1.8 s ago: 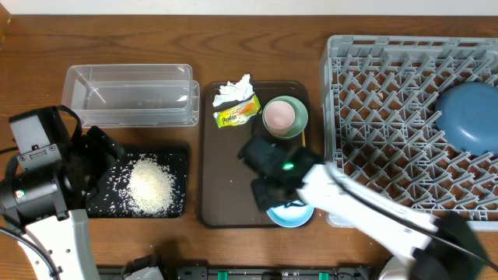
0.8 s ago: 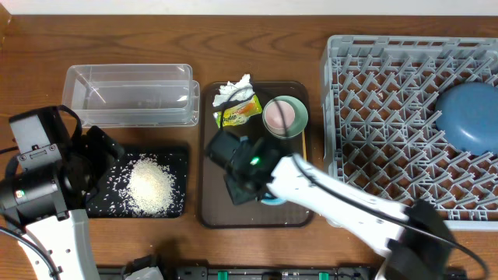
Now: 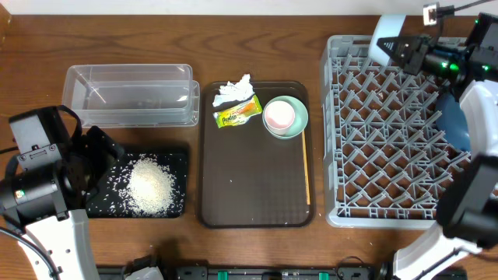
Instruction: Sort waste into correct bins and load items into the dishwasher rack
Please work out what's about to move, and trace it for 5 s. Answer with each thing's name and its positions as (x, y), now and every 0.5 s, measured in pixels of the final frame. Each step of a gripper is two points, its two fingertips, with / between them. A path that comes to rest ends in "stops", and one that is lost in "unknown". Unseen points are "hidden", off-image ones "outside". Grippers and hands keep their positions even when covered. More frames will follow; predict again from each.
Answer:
light blue bowl: (386, 40) (390, 51) (394, 63) (397, 76) (399, 79) (401, 82) (401, 82) (401, 82) (400, 83) (399, 86) (399, 89)
robot's right gripper: (379, 41)/(379, 41) (382, 55)/(382, 55) (388, 61)/(388, 62) (409, 70)/(421, 83) (421, 64)/(424, 66) (409, 56)/(409, 56) (411, 70)/(411, 70) (430, 52)/(430, 52) (412, 66)/(412, 66) (408, 93)/(408, 93) (398, 53)/(427, 63)

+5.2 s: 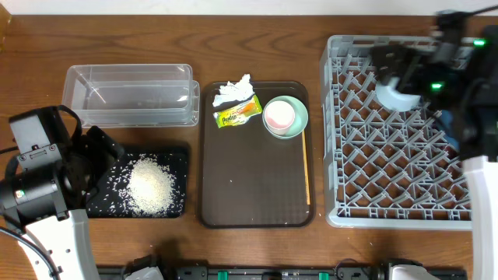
pink cup: (279, 116) (279, 116) hidden hidden hidden hidden (404, 108) (383, 109) (378, 118) (386, 118) (392, 126)
robot's right gripper: (359, 54)/(388, 57) (259, 105)/(281, 99) (261, 115)/(272, 112) (261, 119)/(266, 117) (261, 113)/(261, 113) (351, 95)/(351, 95) (406, 100)/(406, 100) (390, 108)/(390, 108) (385, 113)/(385, 113) (397, 121)/(397, 121) (399, 133)/(400, 135)

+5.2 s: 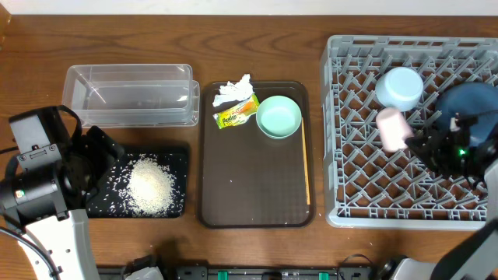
robot's right gripper: (407, 141)/(410, 146) (417, 124)/(425, 130) (399, 117)/(399, 117) (403, 127)/(403, 127) (413, 138)/(413, 138) (328, 98)/(349, 101) (249, 103)/(277, 93) (257, 121)/(264, 118) (246, 125)/(254, 122) (250, 124)/(258, 121) (250, 126)/(259, 122)

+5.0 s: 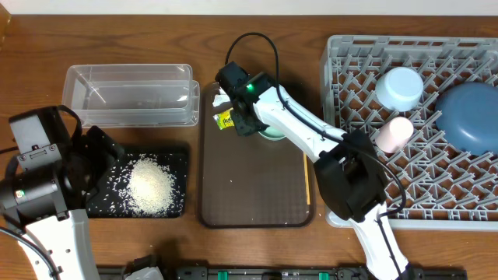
mint green bowl: (275, 118) (275, 118) (291, 110) (436, 117) (430, 123) (425, 129) (419, 135) (424, 139) (432, 151) (434, 159) (434, 159)
robot's right gripper: (250, 126)/(259, 122) (256, 127)/(256, 127) (275, 114)/(275, 114) (413, 103)/(413, 103) (430, 123)/(430, 123) (433, 117)/(433, 117) (417, 131)/(417, 131) (424, 136)/(424, 136) (438, 143)/(447, 156) (450, 149)/(456, 156) (451, 133)/(451, 133)

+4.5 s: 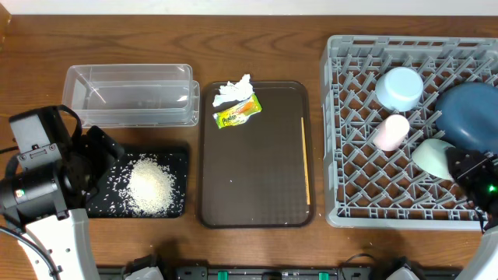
mint green bowl: (434, 159) (434, 159) (433, 159) (433, 159) (434, 159) (433, 160) (427, 167) stops
robot's right gripper: (450, 149)/(456, 156) (451, 133)/(451, 133) (444, 152)/(444, 152) (452, 159)/(452, 159) (455, 143)/(455, 143) (447, 158)/(447, 158) (435, 166)/(435, 166) (382, 127)/(397, 133) (283, 129)/(323, 122) (261, 153)/(297, 142) (269, 157)/(304, 148)

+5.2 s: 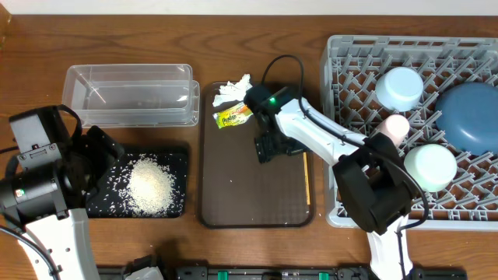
wooden chopsticks: (305, 161) (305, 161) (303, 163) (291, 166) (288, 151) (329, 113) (343, 106) (343, 126) stops
robot's right gripper: (271, 158)/(305, 149) (272, 149)/(307, 144) (271, 151)/(305, 147) (287, 147)/(290, 147) (284, 134)/(284, 134) (332, 85)/(332, 85) (348, 80)/(353, 81) (340, 80)/(357, 81) (268, 88)/(301, 85) (270, 97)/(309, 93) (355, 89)/(396, 98)

